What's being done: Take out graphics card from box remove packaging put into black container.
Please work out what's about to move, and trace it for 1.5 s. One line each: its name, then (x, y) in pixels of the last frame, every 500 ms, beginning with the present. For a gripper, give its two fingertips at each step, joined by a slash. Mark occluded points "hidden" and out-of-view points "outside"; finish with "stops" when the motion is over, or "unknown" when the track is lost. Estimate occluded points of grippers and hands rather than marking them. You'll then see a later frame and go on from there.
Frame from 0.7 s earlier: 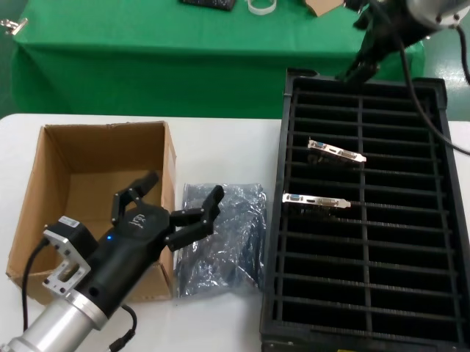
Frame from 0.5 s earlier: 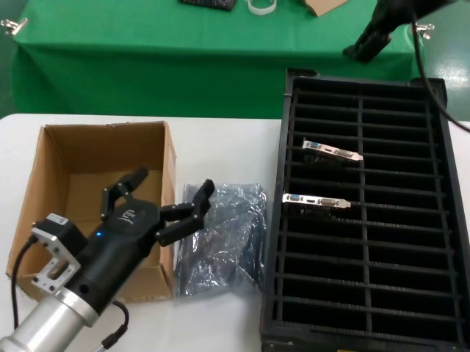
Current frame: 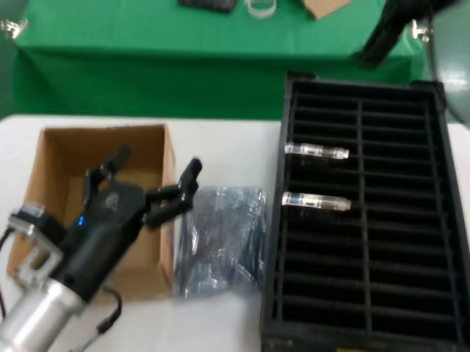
robot's left gripper: (127, 148)/(195, 164) (121, 165)/(190, 178) (111, 183)/(181, 193) (97, 198)/(169, 207)
robot's right gripper: (348, 63)/outside (275, 117)/(304, 55) (238, 150)/(279, 96) (254, 167)/(309, 128)

